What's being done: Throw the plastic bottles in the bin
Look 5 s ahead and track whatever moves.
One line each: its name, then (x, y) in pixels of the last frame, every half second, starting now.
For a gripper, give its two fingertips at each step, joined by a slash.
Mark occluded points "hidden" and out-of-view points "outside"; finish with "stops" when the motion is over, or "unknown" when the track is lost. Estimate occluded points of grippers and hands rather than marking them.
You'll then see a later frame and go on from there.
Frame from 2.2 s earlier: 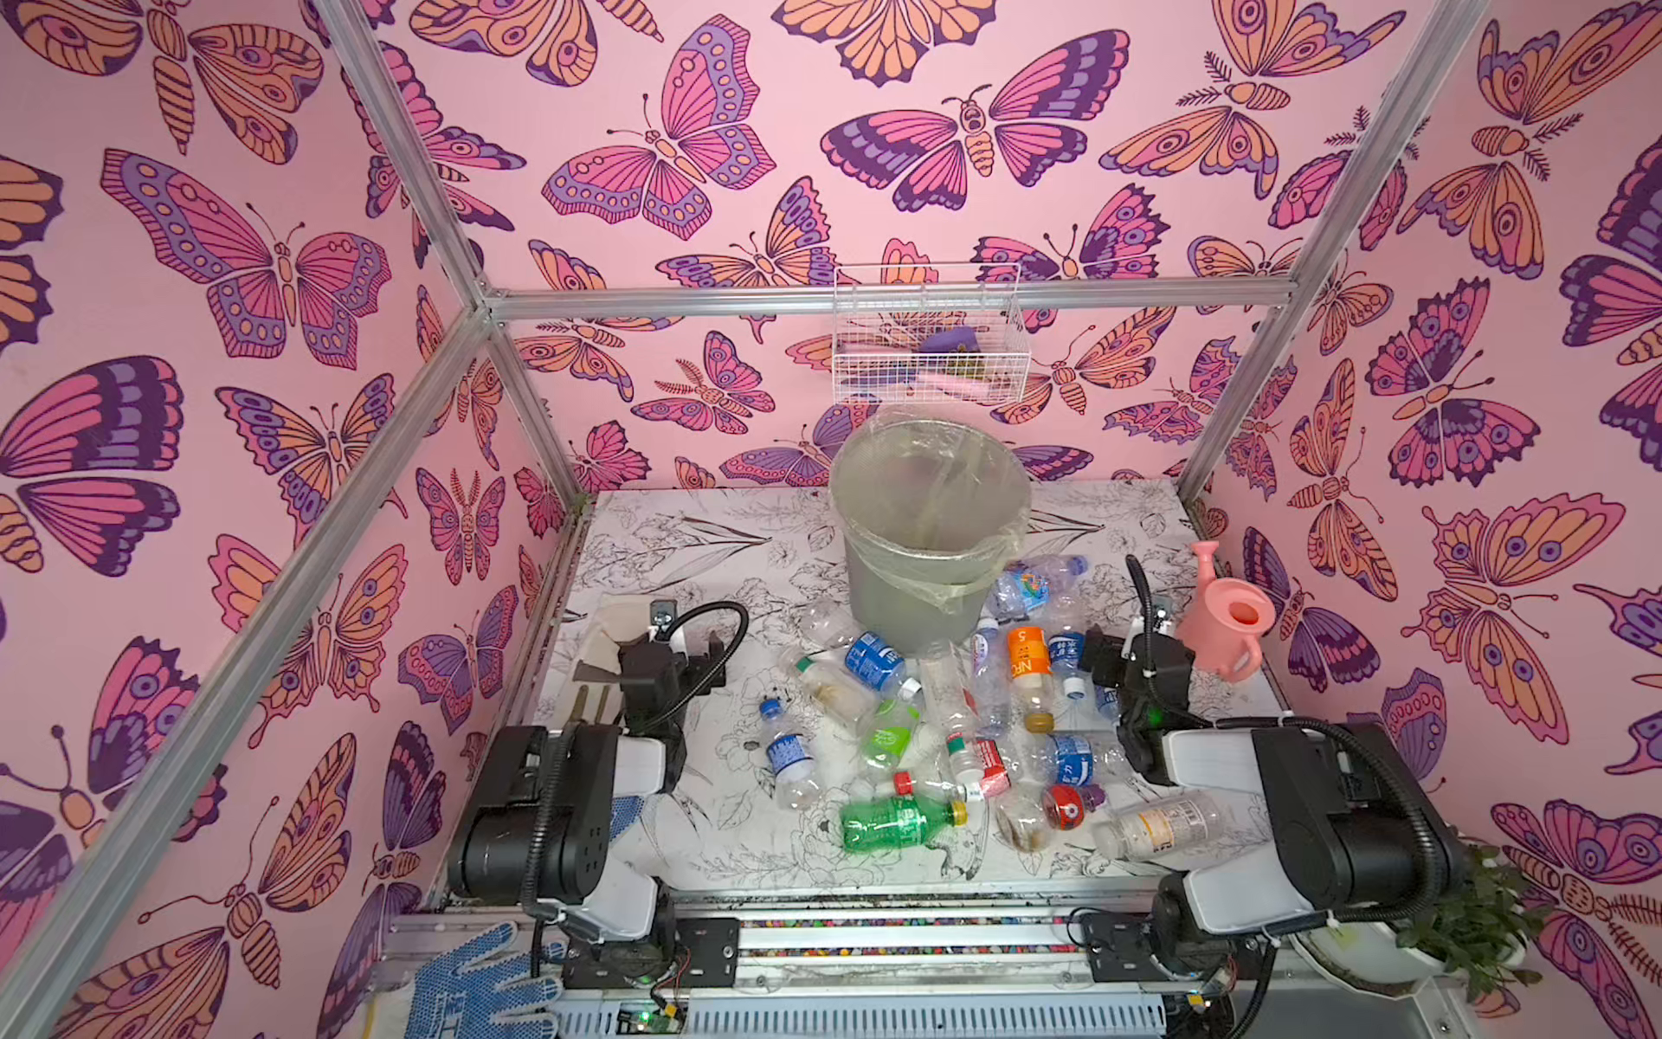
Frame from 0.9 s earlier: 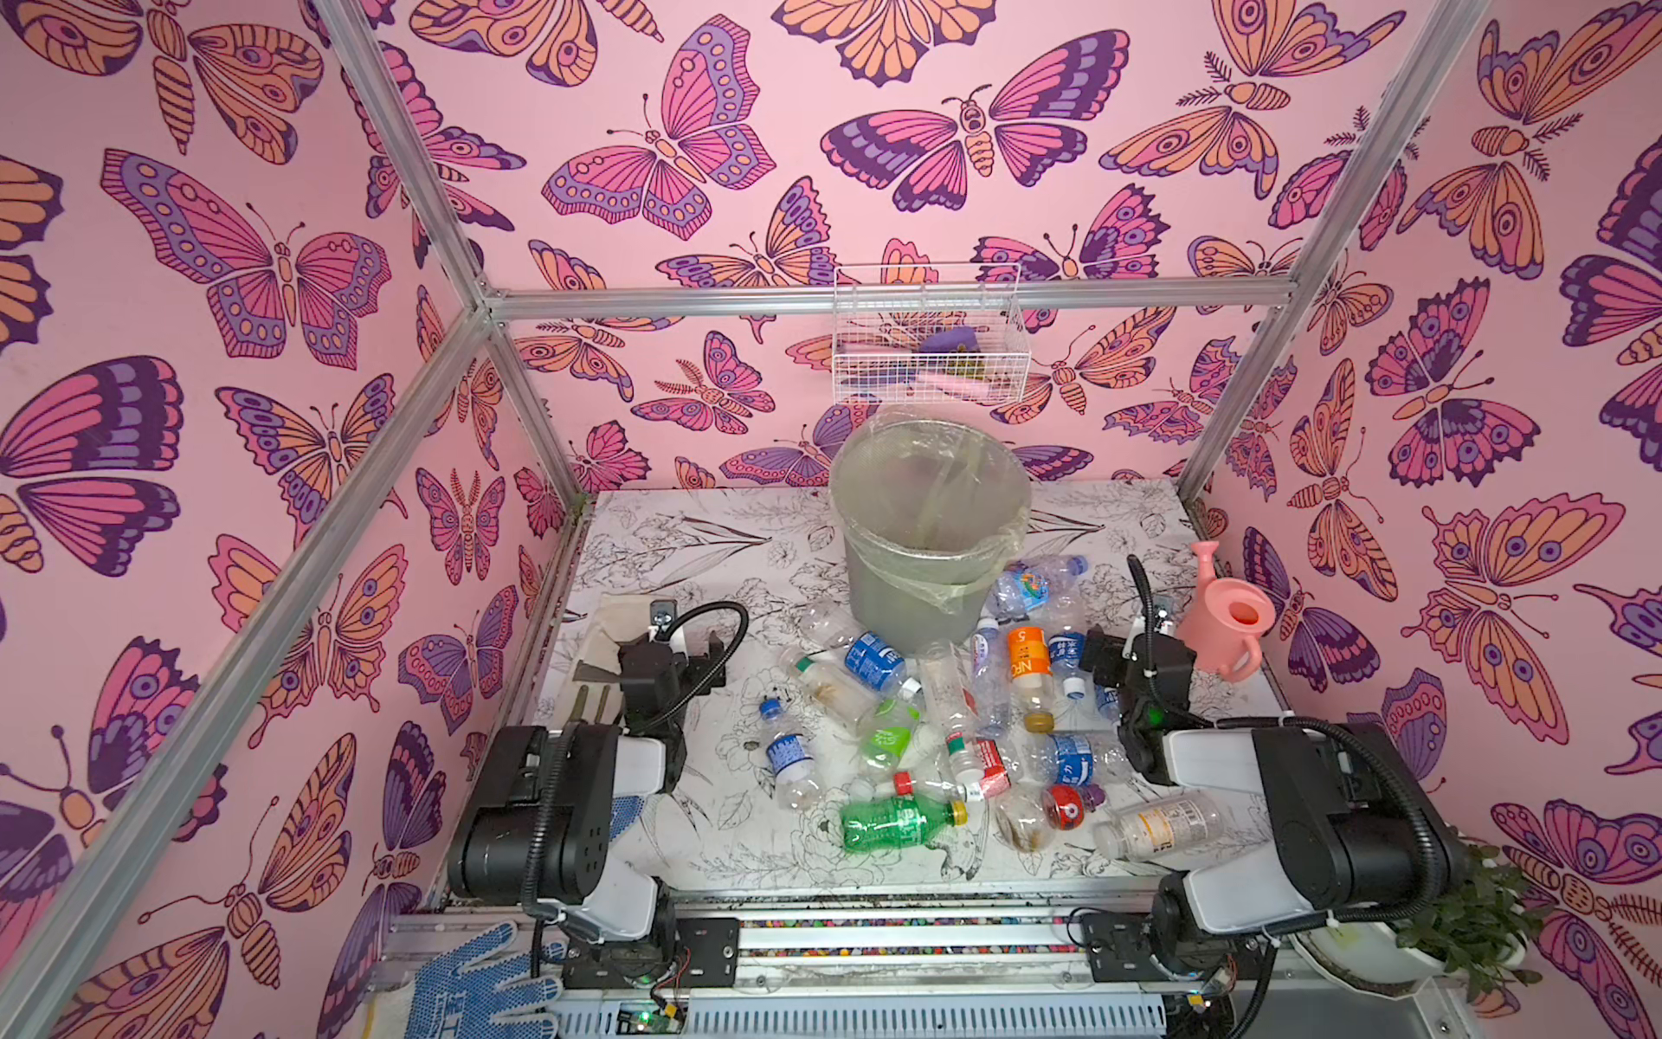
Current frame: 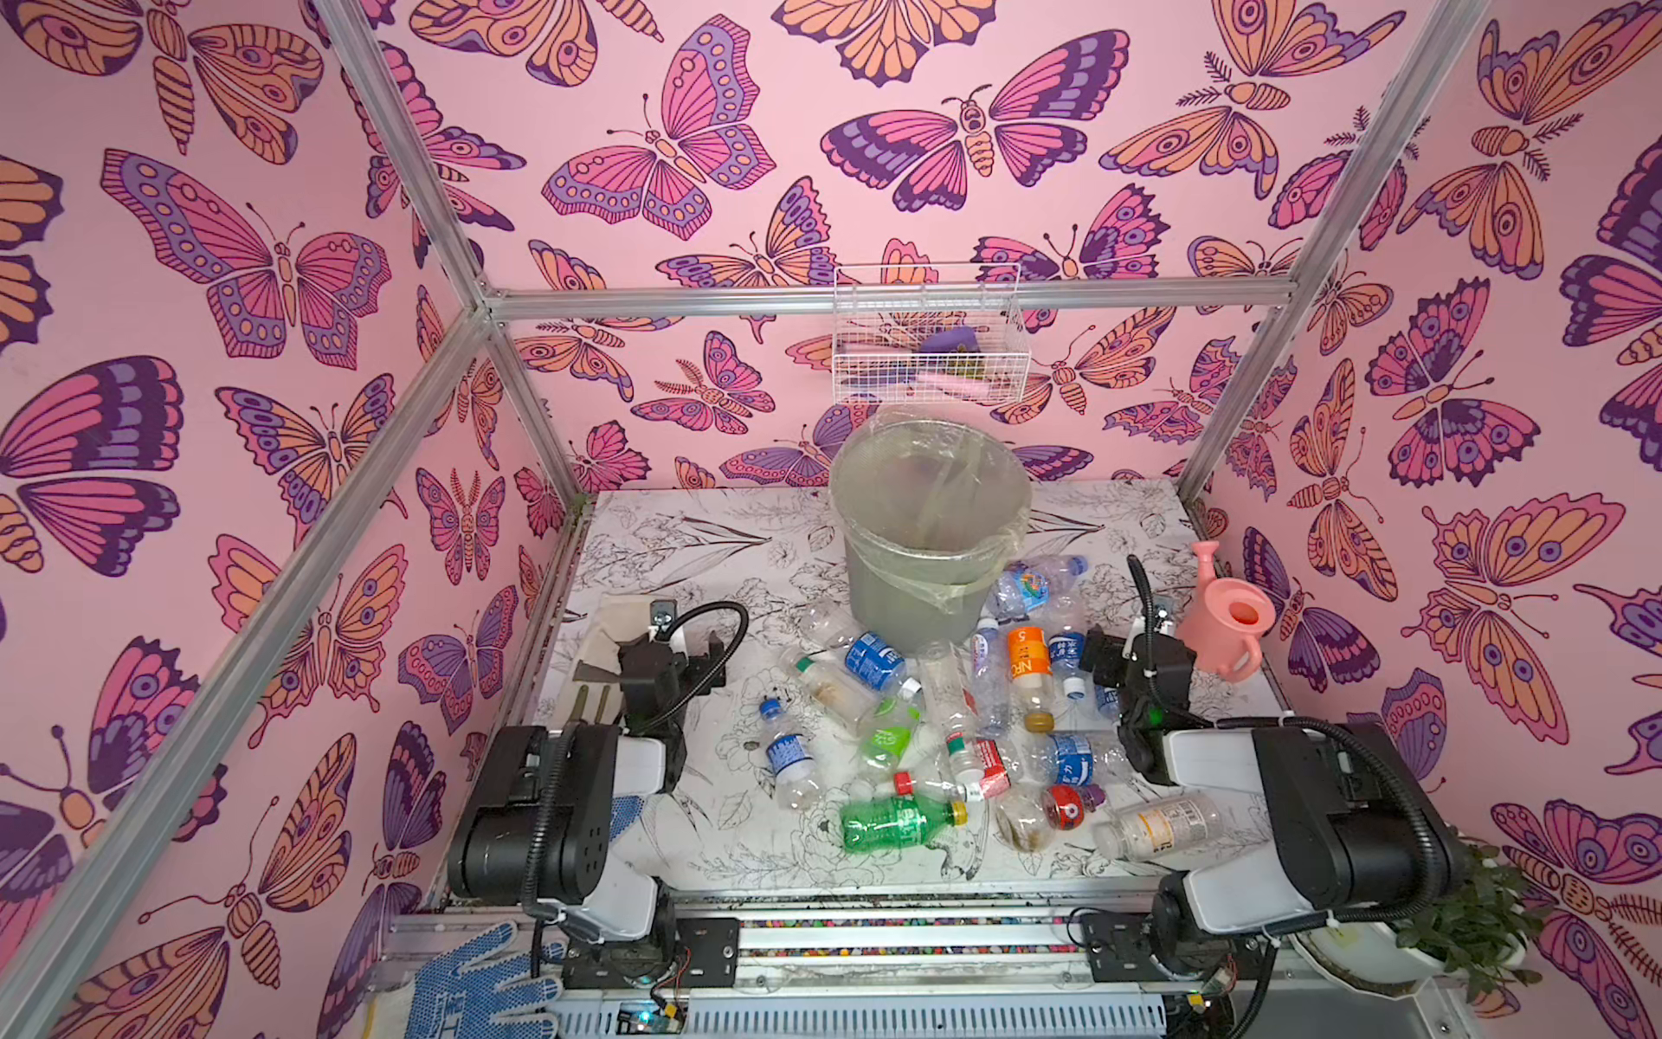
robot's left gripper: (651, 637)/(714, 636) (651, 637)/(714, 636) (651, 637)/(714, 636) (651, 637)/(714, 636) (651, 637)/(714, 636) (638, 639)/(702, 632) (643, 647)/(708, 641) (640, 652)/(706, 645) (657, 574)/(726, 564) (716, 621)/(778, 604) (734, 651)/(794, 632)
robot's right gripper: (1097, 628)/(1163, 641) (1097, 628)/(1163, 641) (1097, 628)/(1163, 641) (1097, 628)/(1163, 641) (1097, 628)/(1163, 641) (1097, 628)/(1163, 641) (1105, 635)/(1173, 649) (1119, 539)/(1176, 561) (1007, 614)/(1065, 618) (968, 708)/(1020, 695) (955, 746)/(1000, 732)

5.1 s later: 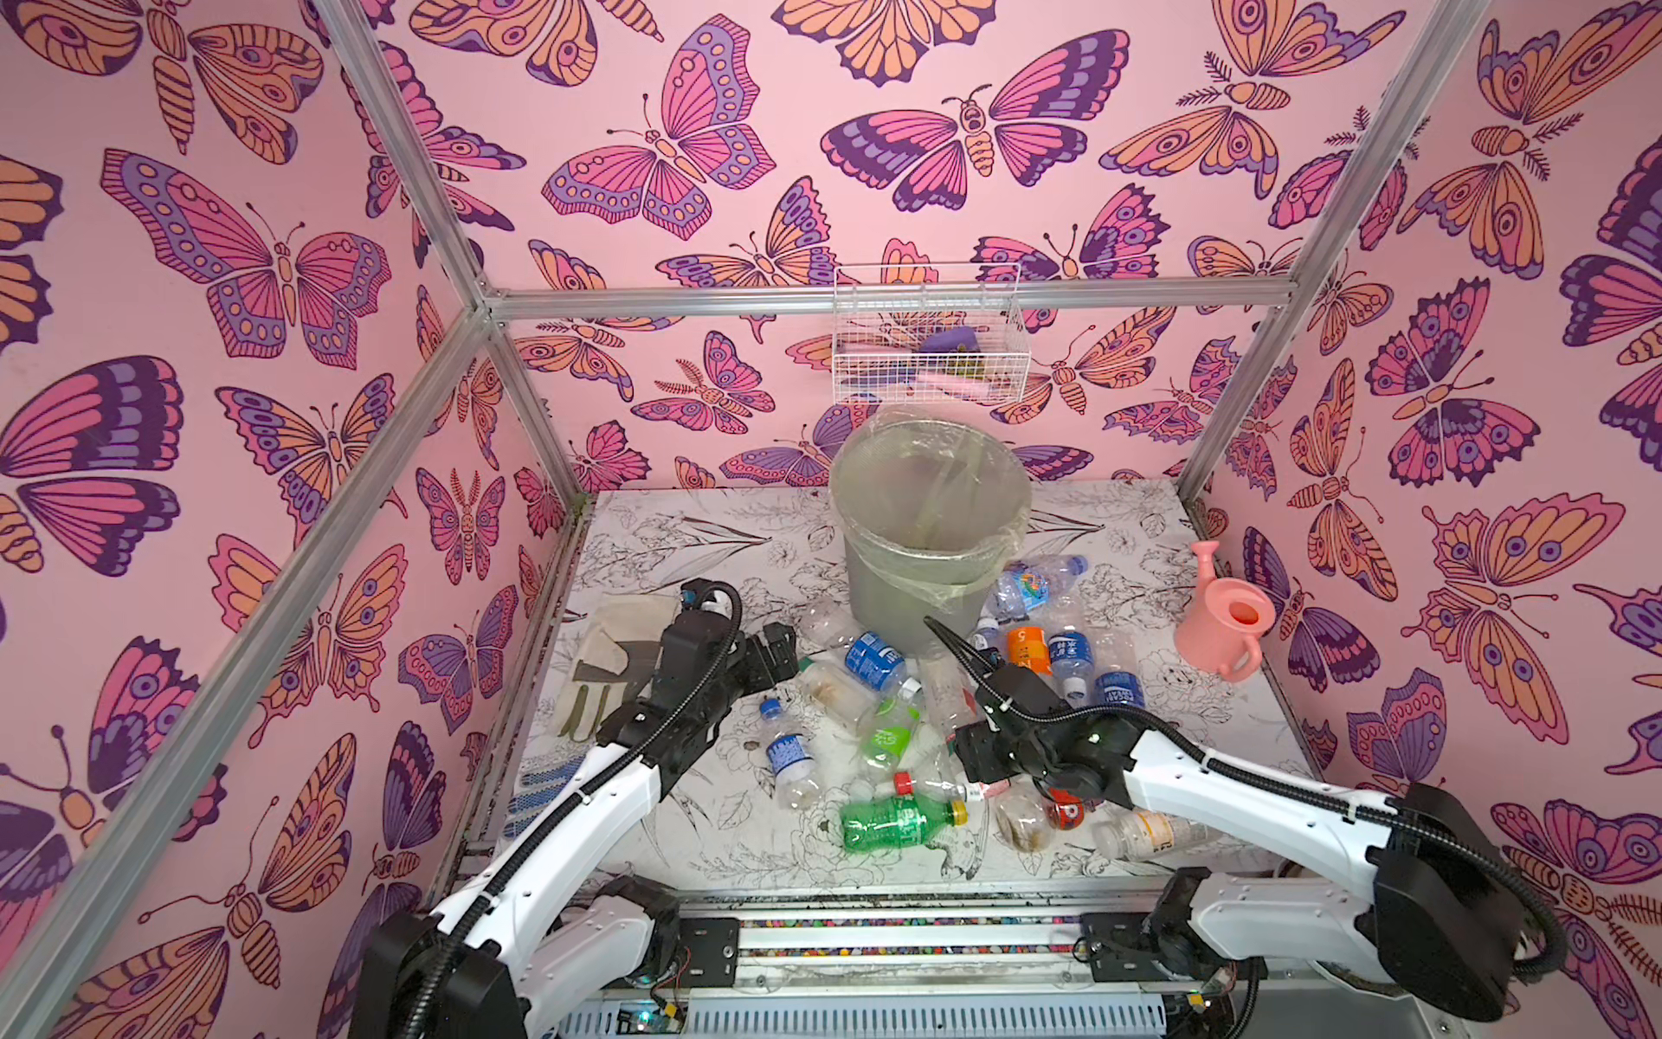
clear bottle with green neck band: (950, 707) (950, 707) (950, 707) (948, 707) (974, 696) (1041, 683) (1077, 566) (1025, 467) (961, 448) (943, 500) hidden
robot's left gripper: (734, 651)/(793, 632) (729, 655)/(789, 636) (725, 657)/(785, 636) (721, 661)/(782, 640) (719, 661)/(780, 640) (718, 657)/(779, 636) (722, 656)/(783, 635) (732, 661)/(790, 639) (735, 680)/(791, 655) (732, 691)/(790, 667) (732, 713)/(788, 685)
robot's right gripper: (955, 747)/(1000, 733) (945, 754)/(986, 741) (948, 754)/(983, 746) (956, 753)/(984, 748) (978, 742)/(1007, 738) (1031, 733)/(1061, 734) (1094, 649)/(1128, 648) (1017, 528)/(1050, 522) (956, 511)/(984, 506) (941, 511)/(1010, 498) (969, 535)/(1036, 516)

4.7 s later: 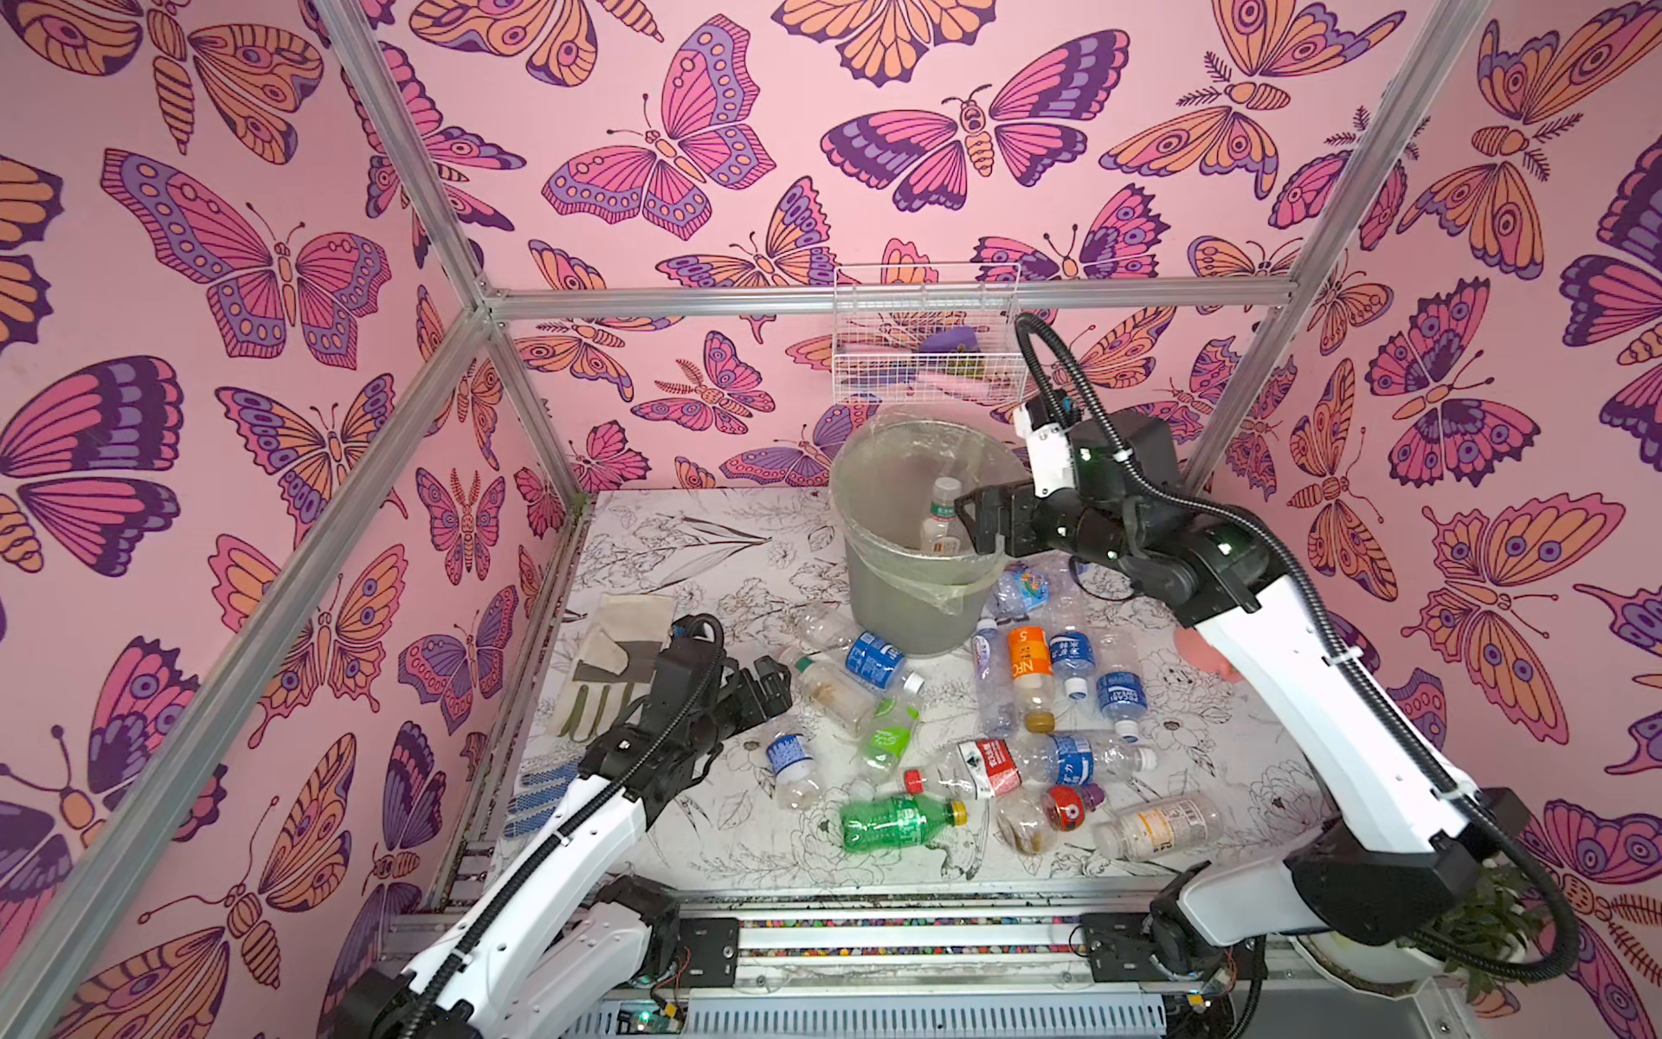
blue-label bottle with blue cap: (787, 753) (787, 753) (789, 753) (782, 753) (776, 751) (773, 686) (771, 610) (786, 548) (821, 490) (857, 431) (911, 434)
robot's left gripper: (730, 699)/(788, 672) (740, 725)/(795, 698) (756, 755)/(808, 729) (760, 765)/(802, 743) (774, 755)/(792, 745) (773, 674)/(793, 665) (772, 608)/(795, 601) (769, 543)/(794, 538) (799, 476)/(825, 474) (855, 434)/(882, 435) (909, 435)/(935, 439)
robot's right gripper: (955, 505)/(1026, 492) (961, 585)/(1018, 559) (957, 626)/(1010, 599) (961, 630)/(1016, 605) (961, 632)/(1017, 608) (969, 632)/(1028, 611) (973, 644)/(1033, 625) (969, 649)/(1029, 633) (965, 665)/(1024, 652) (967, 680)/(1027, 672) (981, 676)/(1044, 675)

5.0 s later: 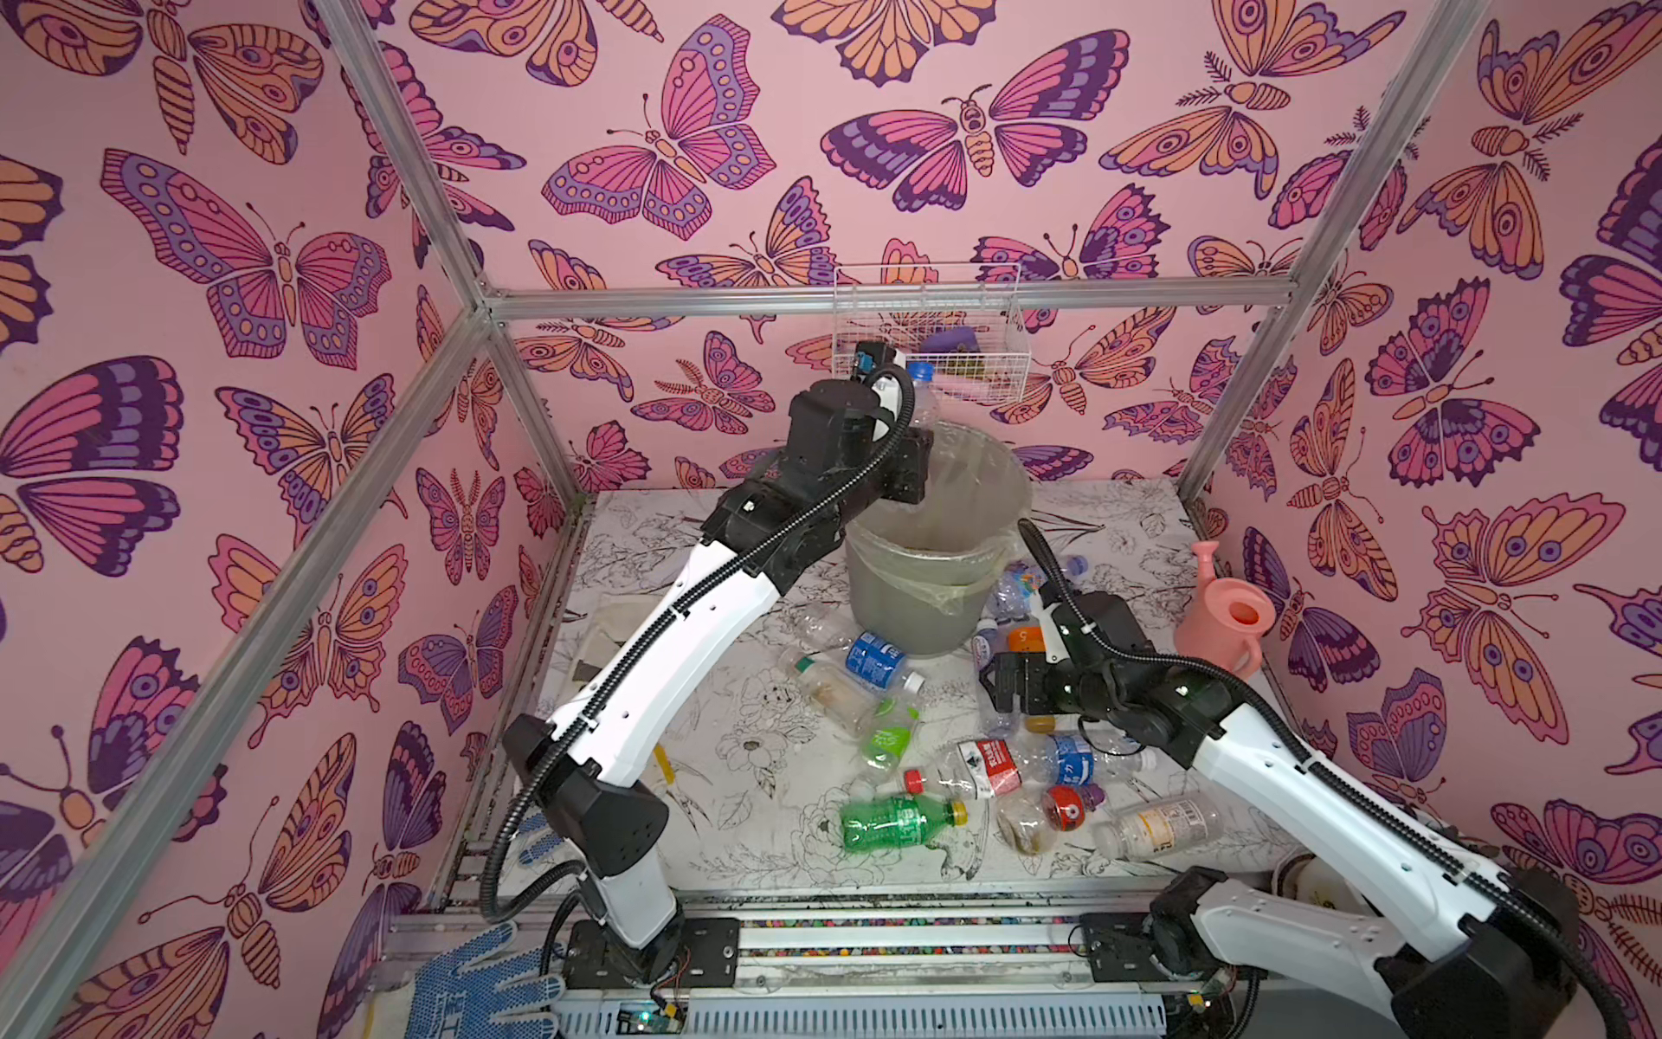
blue-label bottle with blue cap: (911, 434) (930, 455) (904, 527) (935, 545) stops
robot's left gripper: (909, 435)/(935, 439) (922, 456)/(964, 464) (902, 442)/(978, 459) (868, 478)/(946, 498) (824, 532)/(901, 546) (803, 578)/(878, 587) (792, 599)/(866, 604) (787, 608)/(860, 610) (778, 614)/(852, 615) stops
robot's right gripper: (981, 676)/(1044, 675) (998, 676)/(1063, 677) (996, 673)/(1061, 674) (998, 672)/(1063, 673) (1002, 680)/(1069, 689) (1064, 689)/(1122, 739) (1080, 707)/(1116, 776) (1087, 730)/(1116, 792) (1085, 737)/(1111, 789) (1090, 739)/(1111, 780) (1089, 755)/(1114, 800)

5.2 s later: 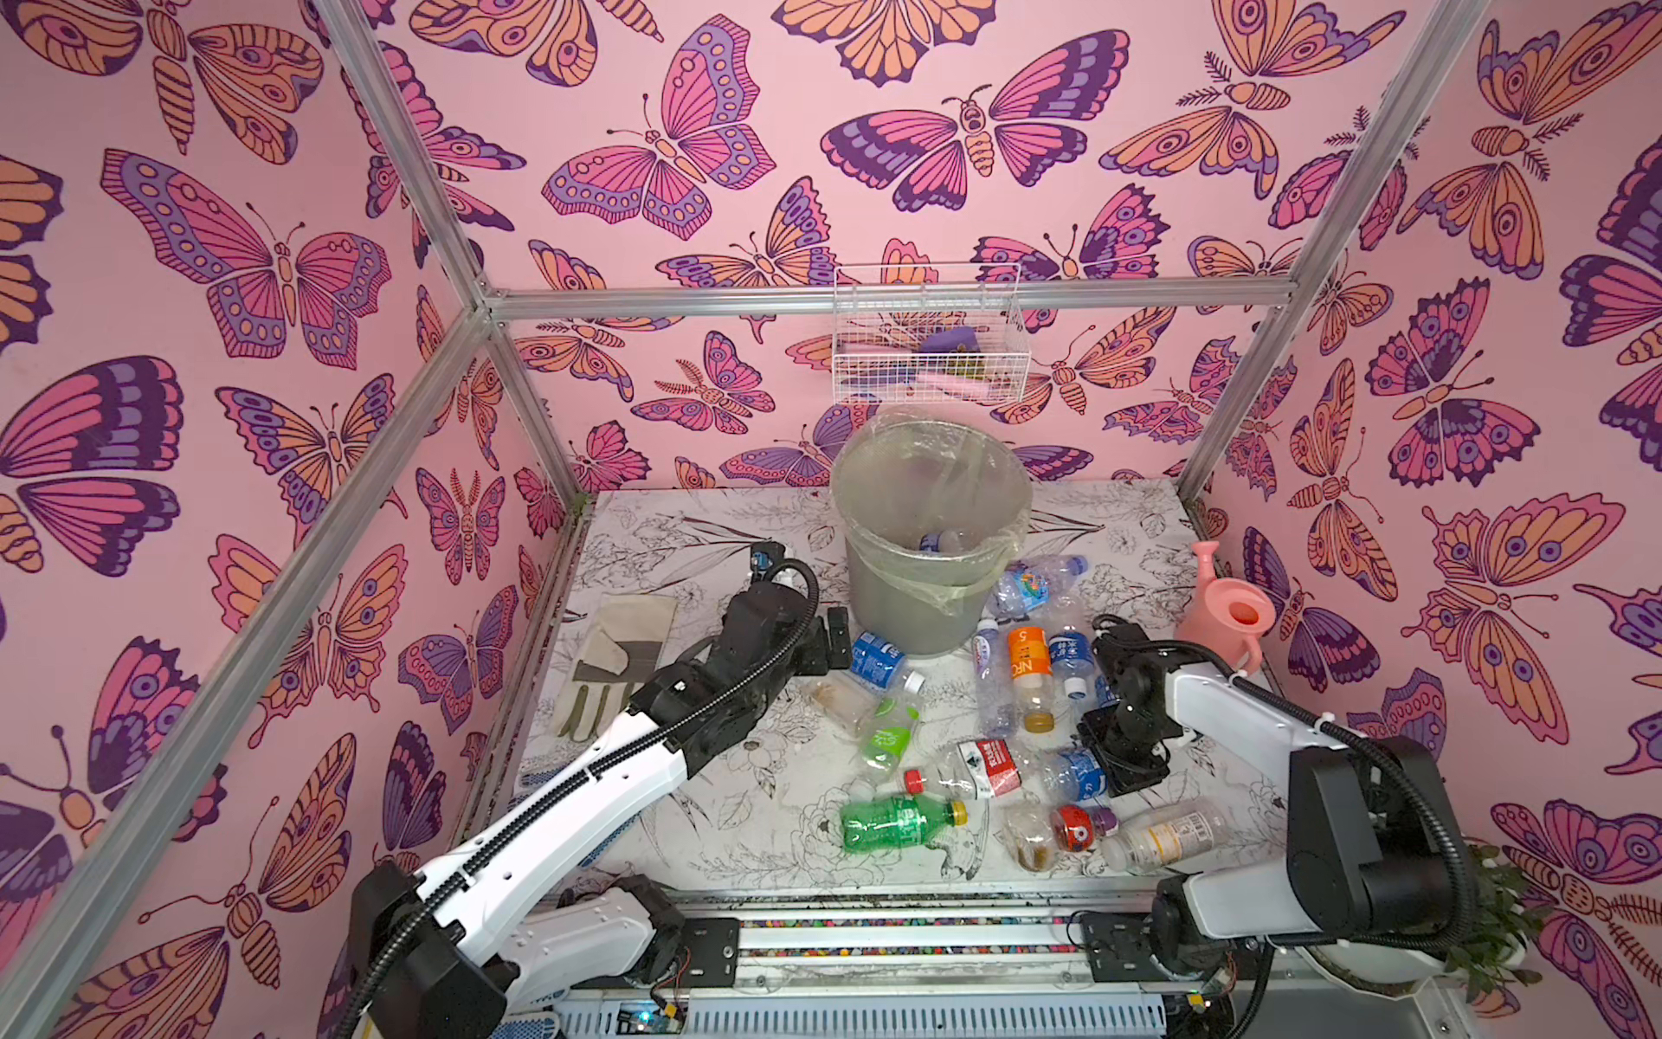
blue-label bottle with white cap: (1088, 771) (1095, 750) (1114, 693) (1128, 605) (1103, 517) (1050, 449) (984, 479) hidden hidden hidden hidden
robot's right gripper: (1091, 759)/(1111, 796) (1096, 748)/(1110, 776) (1123, 678)/(1139, 707) (1120, 571)/(1140, 592) (1096, 487)/(1117, 498) (1037, 405)/(1057, 412) (962, 412)/(986, 417) (969, 413)/(1036, 424) (1067, 474)/(1119, 522) (1130, 617)/(1171, 689) (1140, 729)/(1170, 801)

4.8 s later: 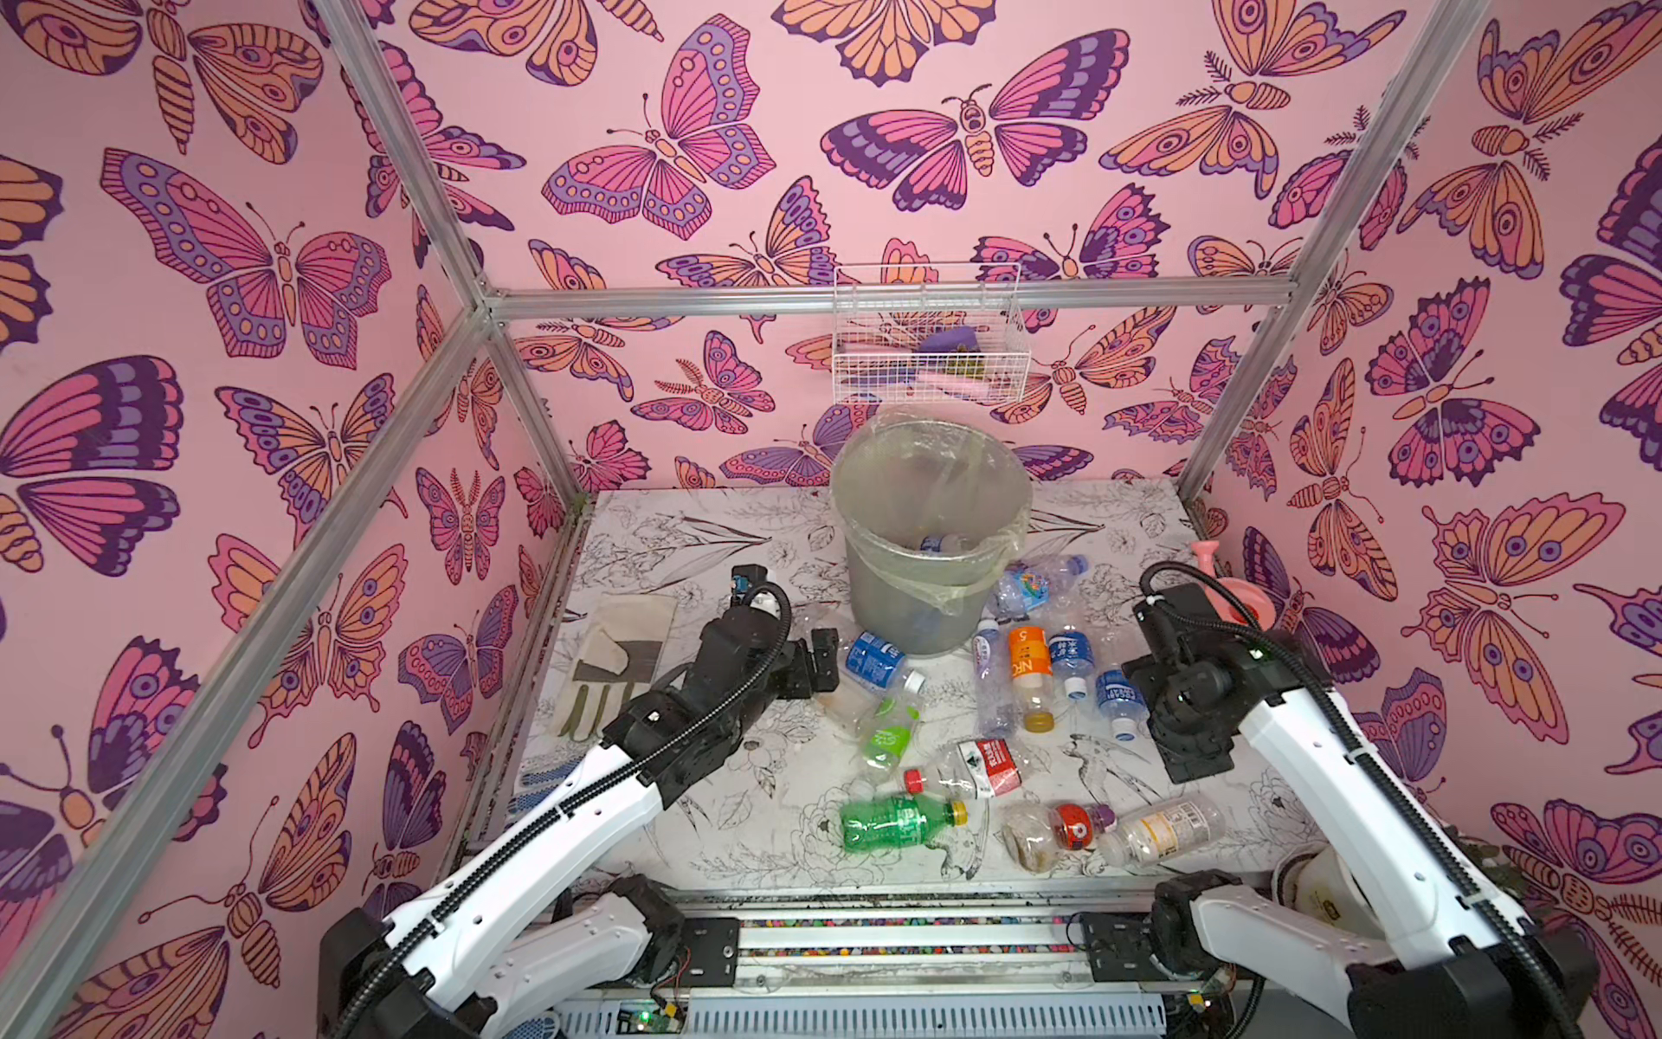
clear bottle with peach label: (1163, 831) (1163, 831) (1161, 829) (1150, 816) (1150, 813) (1158, 790) (1166, 751) (1153, 677) (1141, 598) (1111, 527) (1077, 469)
robot's right gripper: (1142, 690)/(1174, 764) (1143, 753)/(1174, 825) (1133, 784)/(1170, 849) (1129, 811)/(1155, 853) (1129, 810)/(1153, 850) (1135, 780)/(1158, 821) (1147, 735)/(1170, 778) (1123, 649)/(1152, 685) (1107, 587)/(1139, 613) (1072, 522)/(1106, 536) (1037, 473)/(1074, 478)

